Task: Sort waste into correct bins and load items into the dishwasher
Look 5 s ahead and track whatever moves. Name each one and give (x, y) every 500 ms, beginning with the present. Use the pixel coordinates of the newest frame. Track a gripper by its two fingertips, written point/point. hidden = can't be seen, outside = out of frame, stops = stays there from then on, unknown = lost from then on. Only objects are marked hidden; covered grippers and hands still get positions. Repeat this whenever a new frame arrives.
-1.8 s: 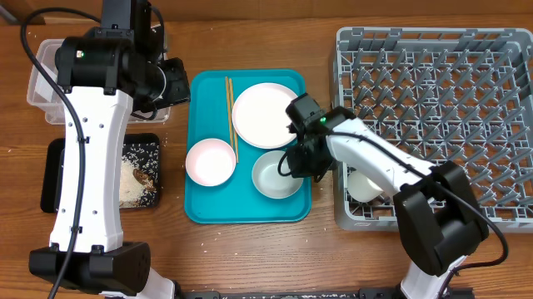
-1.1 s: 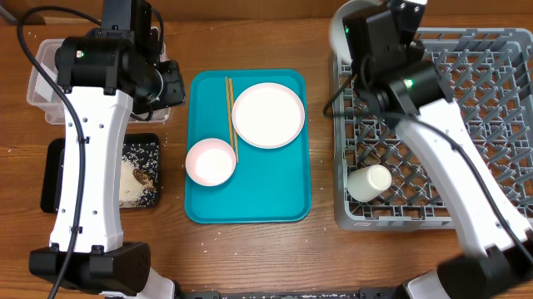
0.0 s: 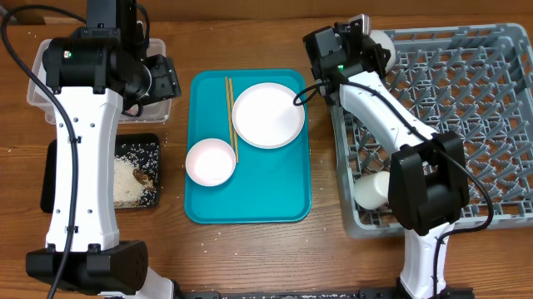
grey bowl: (374, 52) hidden hidden hidden (351, 85) (351, 85) (351, 85) hidden (351, 85) stops
pink bowl: (211, 162) (211, 162) (211, 162) (211, 162) (211, 162) (216, 164) (258, 132) (360, 101) (404, 104) (393, 118) (383, 126)
robot's left gripper: (142, 95)/(175, 85) (139, 85)/(177, 73) (119, 84)/(157, 69) (82, 99)/(121, 74) stops
robot's right gripper: (388, 59)/(388, 59) (361, 77)/(396, 68) (324, 78)/(367, 69) (239, 147)/(267, 144) (225, 163)/(243, 162) (238, 167)/(241, 167) (269, 153)/(269, 153) (422, 90)/(422, 90) (414, 102)/(414, 102) (414, 116)/(414, 116) (388, 134)/(400, 129)

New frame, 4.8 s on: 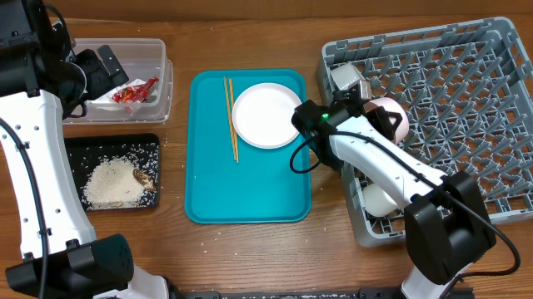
pink bowl: (386, 121) (379, 134) (372, 146) (366, 156) stops
pale pink plate: (268, 115) (268, 115) (268, 115) (268, 115) (268, 115) (252, 140) (288, 114) (336, 75) (397, 49) (412, 53) (400, 65)
wooden chopstick: (234, 120) (234, 120) (234, 120) (234, 120) (234, 120) (233, 120) (231, 128) (233, 134) stops
robot's right gripper: (399, 120)/(399, 120) (374, 153)/(397, 143) (338, 129)/(382, 122) (275, 119)/(302, 126) (282, 136)/(297, 144) (287, 155)/(288, 155) (294, 159)/(294, 159) (359, 88)/(360, 88) (462, 50)/(463, 50) (436, 55)/(436, 55) (396, 76)/(439, 69)

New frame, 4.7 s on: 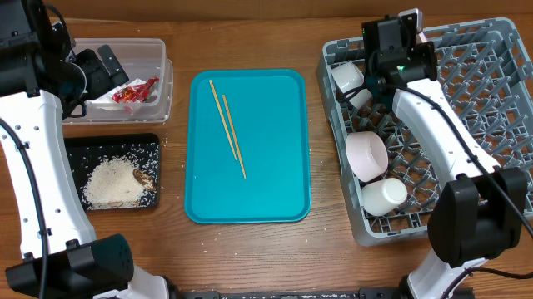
wooden chopstick: (234, 136) (234, 136) (234, 136) (234, 136) (234, 136) (234, 136) (236, 136) (250, 138) (317, 97) (414, 65) (434, 125)
robot's right gripper: (428, 59)/(429, 58) (391, 75)/(438, 67) (265, 83)/(298, 75) (230, 124)/(251, 120) (233, 127)/(252, 123) (234, 137)/(251, 133) (243, 146)/(255, 143) (253, 159)/(254, 159) (286, 126)/(286, 126) (431, 89)/(432, 89) (419, 128)/(437, 140)

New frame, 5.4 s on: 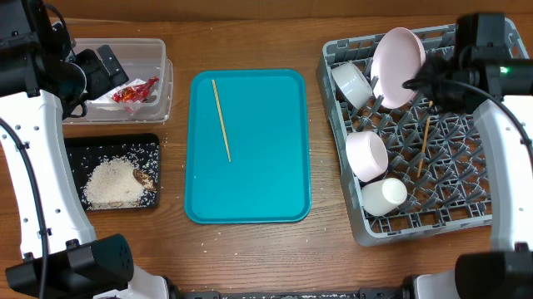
wooden chopstick: (222, 120) (222, 120) (222, 120) (222, 120) (232, 126) (250, 139) (250, 139) (250, 139) (252, 139) (281, 108) (382, 112)
robot's right gripper: (409, 75)/(433, 87) (263, 97)/(285, 98) (216, 140)/(236, 135) (229, 147)/(238, 144) (246, 162)/(246, 162) (264, 152)/(265, 152) (234, 120)/(254, 115) (244, 148)/(257, 143) (256, 153)/(257, 153) (291, 96)/(291, 96) (443, 80)/(443, 80)

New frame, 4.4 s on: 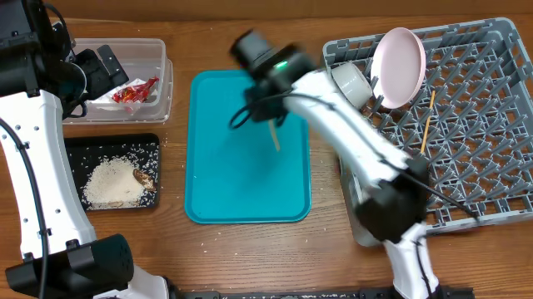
wooden chopstick: (267, 107) (369, 112) (430, 116) (432, 120) stops
robot's left gripper: (80, 99)/(122, 73) (80, 99)/(122, 73) (80, 99)/(122, 73) (80, 99)/(122, 73) (80, 99)/(122, 73) (80, 99)/(122, 73) (80, 99)/(122, 73) (80, 99)/(122, 73) (80, 99)/(122, 73) (80, 99)/(122, 73) (103, 110)/(156, 95)
robot's right gripper: (275, 106)/(275, 106) (435, 74)/(435, 74) (420, 111)/(441, 122) (430, 97)/(477, 121) (457, 128)/(514, 152) (464, 131)/(524, 144) (399, 158)/(444, 157) (385, 167)/(427, 166) stops

